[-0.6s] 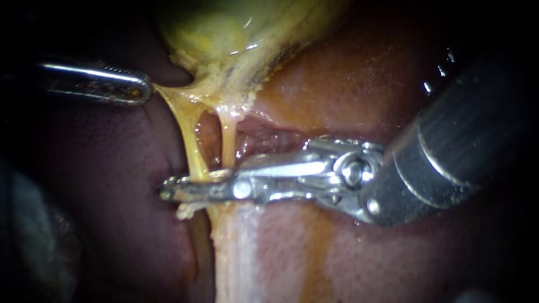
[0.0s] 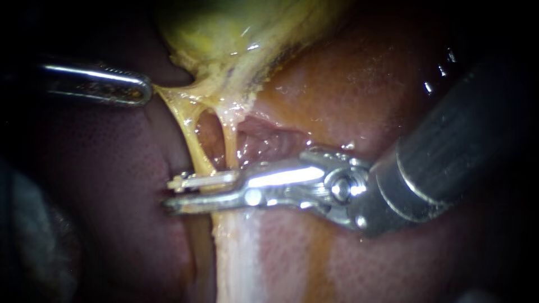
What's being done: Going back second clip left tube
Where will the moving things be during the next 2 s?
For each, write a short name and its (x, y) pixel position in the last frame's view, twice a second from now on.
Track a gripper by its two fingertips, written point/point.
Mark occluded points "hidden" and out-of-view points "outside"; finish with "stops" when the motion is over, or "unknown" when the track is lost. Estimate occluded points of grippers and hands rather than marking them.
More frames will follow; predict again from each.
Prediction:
white surgical clip: (204, 180) (207, 177) (212, 184) (221, 195) (227, 202)
white surgical clip: hidden (211, 190) (217, 198) (225, 209) (231, 216)
yellow-green gallbladder with tubes: (243, 57) (244, 57) (246, 62) (250, 69) (252, 74)
left gripper: (152, 86)/(150, 94) (152, 85)/(150, 93) (163, 94)/(161, 103) (180, 108)/(178, 117) (190, 116)/(188, 125)
right gripper: (171, 184)/(164, 205) (217, 163)/(212, 208) (268, 154)/(265, 211) (314, 151)/(314, 211) (341, 149)/(343, 211)

